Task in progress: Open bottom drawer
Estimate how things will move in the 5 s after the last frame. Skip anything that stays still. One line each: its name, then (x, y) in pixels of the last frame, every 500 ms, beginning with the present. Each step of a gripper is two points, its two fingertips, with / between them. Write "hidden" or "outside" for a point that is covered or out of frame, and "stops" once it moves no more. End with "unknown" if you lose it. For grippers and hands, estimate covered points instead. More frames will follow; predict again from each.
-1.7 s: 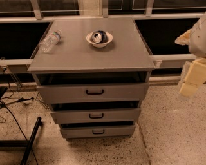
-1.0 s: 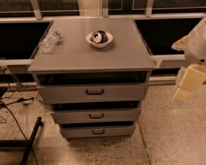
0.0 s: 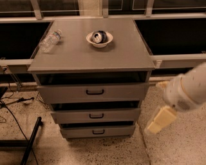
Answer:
robot gripper: (156, 85)/(147, 133) (153, 100)/(139, 147) (151, 106)/(135, 152) (150, 109)/(134, 152) (148, 112)/(134, 154) (145, 116)/(133, 156) (142, 119)/(132, 158) (138, 122)/(130, 160) (132, 126)/(126, 161) (126, 129)/(122, 163) (122, 133)/(117, 164)

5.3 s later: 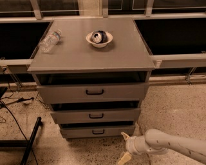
robot gripper: (122, 133)/(117, 164) (118, 132)/(116, 163) (116, 130)/(115, 160) (116, 127)/(115, 156) (117, 125)/(116, 153) (118, 125)/(117, 152) (118, 124)/(117, 150) (117, 122)/(116, 148) stops

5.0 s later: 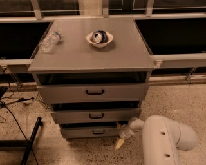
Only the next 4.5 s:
gray drawer with black handle: (98, 131) (98, 131) (98, 131) (98, 132) (98, 133) (97, 134) (97, 134) (97, 136) (97, 138) (97, 140)
dark bottle with white label: hidden hidden hidden hidden (98, 122) (98, 123) (98, 125) (98, 128) (98, 132) (98, 134)
robot gripper: (117, 123)/(116, 149) (117, 124)/(117, 150) (117, 124)/(117, 150) (118, 125)/(118, 152) (119, 127)/(118, 153) (119, 128)/(119, 154) (119, 130)/(120, 156) (121, 133)/(121, 159) (123, 138)/(124, 163) (125, 141)/(126, 164)

